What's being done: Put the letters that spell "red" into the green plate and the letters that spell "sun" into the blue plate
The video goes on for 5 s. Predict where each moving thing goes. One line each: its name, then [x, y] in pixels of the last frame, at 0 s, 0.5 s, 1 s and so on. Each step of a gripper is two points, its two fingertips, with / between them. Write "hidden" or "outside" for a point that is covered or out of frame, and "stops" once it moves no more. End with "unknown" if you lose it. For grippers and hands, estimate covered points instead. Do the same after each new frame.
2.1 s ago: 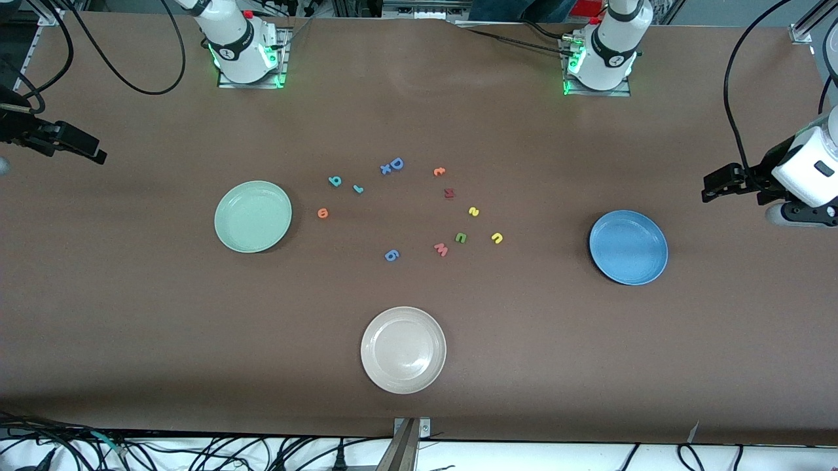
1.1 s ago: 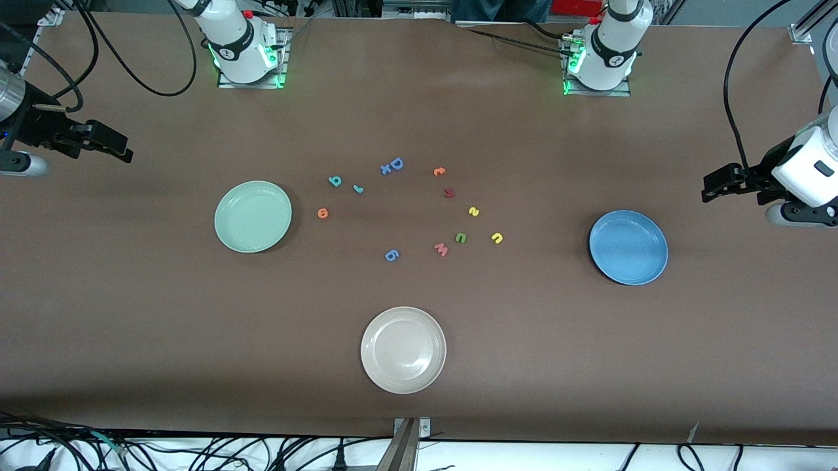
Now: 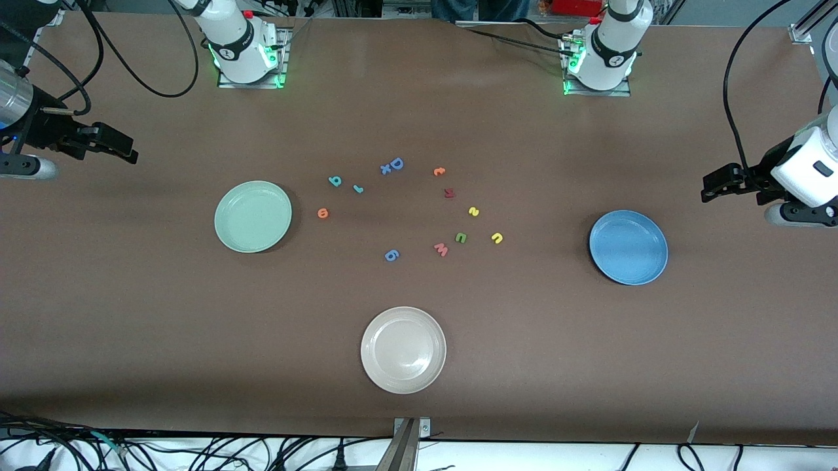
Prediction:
robot's right gripper: [86, 155]/[134, 159] [86, 155]/[134, 159] [86, 156]/[134, 159] [86, 156]/[134, 159] [86, 156]/[134, 159] [88, 156]/[136, 159] [93, 156]/[142, 159] [94, 156]/[142, 159] [93, 156]/[142, 159] [134, 164]/[181, 165] [224, 184]/[265, 192]

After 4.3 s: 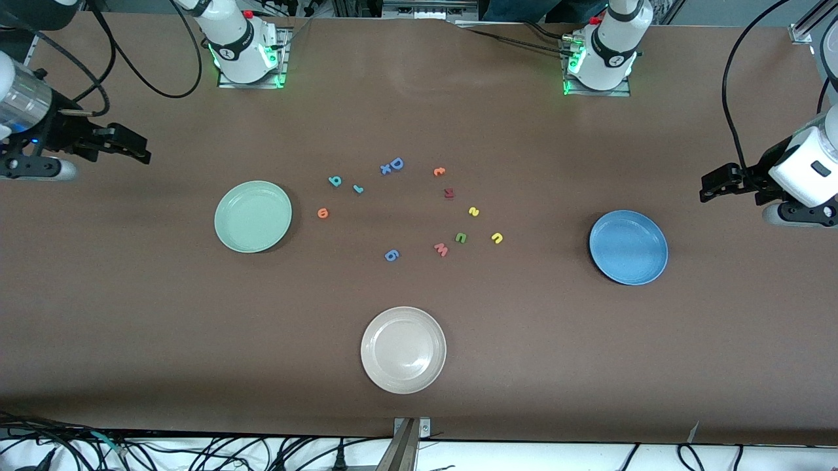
robot's left gripper: [703, 197]/[754, 199] [702, 197]/[753, 200] [701, 197]/[753, 200] [684, 208]/[732, 211] [685, 209]/[734, 212] [687, 209]/[735, 212] [656, 213]/[702, 218] [556, 225]/[599, 227] [489, 233]/[526, 235] [482, 238]/[516, 240] [483, 241]/[516, 243]
robot's right gripper: [99, 157]/[148, 159] [183, 175]/[228, 179] [262, 184]/[299, 195] [297, 201]/[326, 217] [301, 209]/[327, 225] [308, 215]/[330, 229] [313, 213]/[332, 224] [318, 215]/[326, 220] [302, 219]/[312, 224] [262, 224]/[274, 230] [276, 207]/[305, 222]

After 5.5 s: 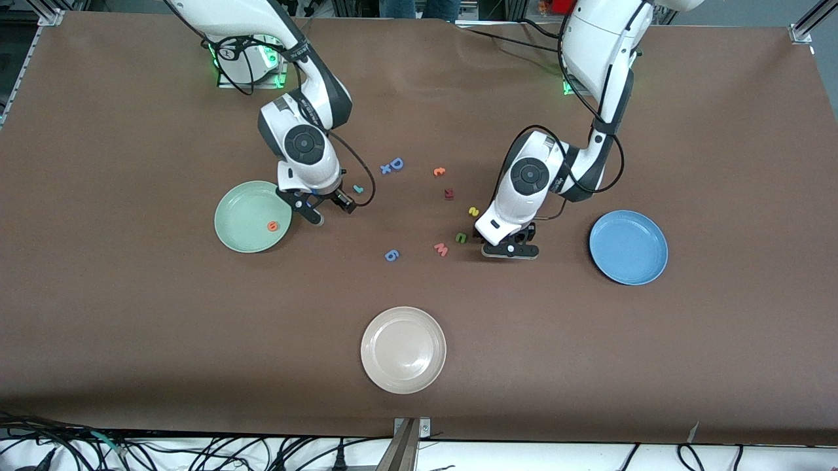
teal letter d: hidden hidden [335, 181] [333, 182] [320, 190] [295, 199] [270, 207] [261, 211] stops
robot's left gripper: [482, 239]/[513, 241] [485, 239]/[507, 241] [488, 239]/[501, 240] [489, 238]/[500, 239] [513, 241]/[524, 242] [575, 253]/[586, 256] [620, 256]/[631, 260] [628, 253]/[649, 261] [600, 250]/[635, 262] [526, 227]/[562, 234] [488, 211]/[522, 213]
robot's right gripper: [321, 189]/[344, 208] [328, 173]/[348, 192] [327, 172]/[345, 188] [332, 178]/[341, 185] [320, 185]/[326, 190] [272, 191]/[279, 197] [252, 194]/[268, 204] [294, 179]/[317, 198] [341, 177]/[359, 196] [350, 180]/[364, 194] [355, 185]/[364, 195]

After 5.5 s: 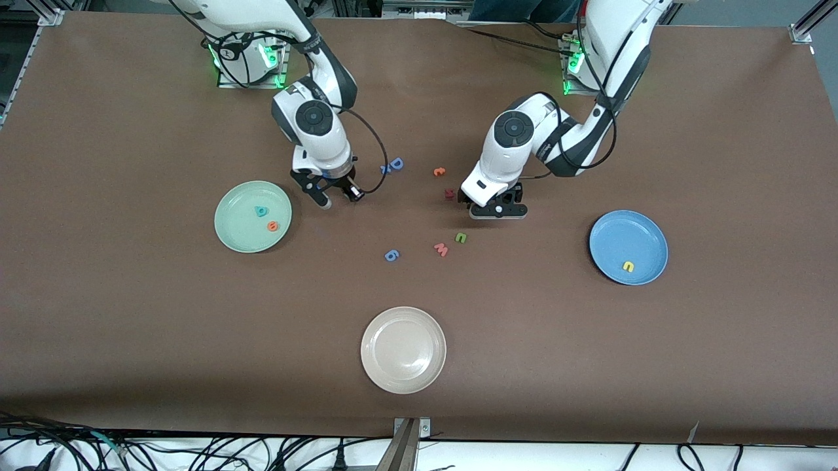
teal letter r: [347, 194] [300, 206] [252, 218] stops
robot's left gripper: [468, 205]/[502, 205] [464, 209]/[496, 209] [464, 209]/[494, 208] [465, 210]/[487, 210] [462, 210]/[481, 210] [468, 211]/[477, 211] [483, 219]/[494, 219] [543, 245]/[554, 246] [606, 254]/[617, 258] [621, 253]/[632, 258] [613, 250]/[641, 261]
robot's right gripper: [345, 192]/[351, 199] [262, 201]/[271, 207] [234, 199]/[256, 211] [220, 196]/[254, 214] [178, 198]/[219, 207] [121, 187]/[169, 193] [92, 166]/[143, 170] [77, 165]/[124, 169] [89, 166]/[138, 168] [78, 163]/[128, 166] [76, 162]/[125, 165]

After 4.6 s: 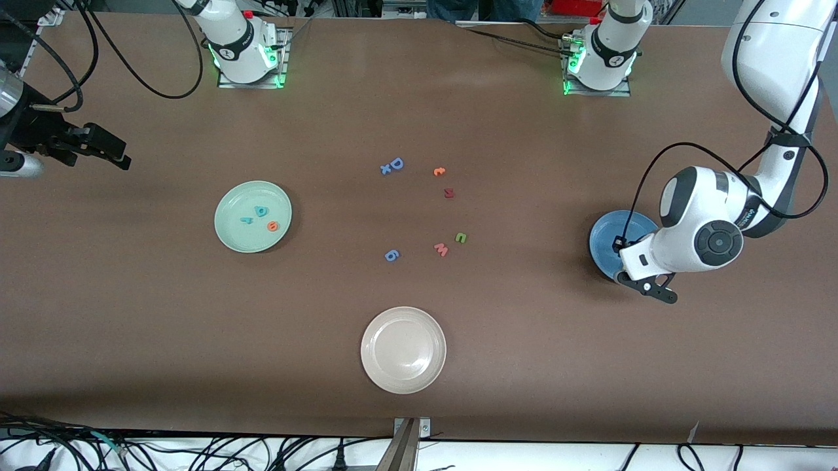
robot's left gripper: [621, 253]/[633, 258] [601, 248]/[634, 261] [525, 240]/[560, 249] [457, 229]/[492, 236] [452, 236]/[484, 243] [450, 234]/[481, 241] [449, 235]/[473, 240] [455, 237]/[468, 240] [457, 240]/[467, 242] [496, 257]/[506, 259] [581, 268]/[592, 270]

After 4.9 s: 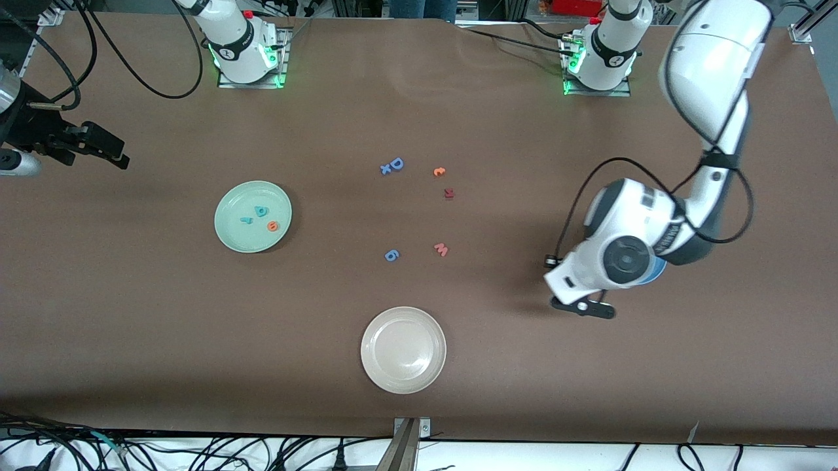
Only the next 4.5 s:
robot's left gripper: [562, 267]/[572, 269] [618, 259]/[629, 261] [622, 250]/[638, 254] [646, 252]/[686, 258] [694, 243]/[739, 247] [697, 226]/[748, 230] [707, 193]/[761, 190] [701, 170]/[758, 168] [724, 169]/[777, 170] [718, 171]/[772, 172]

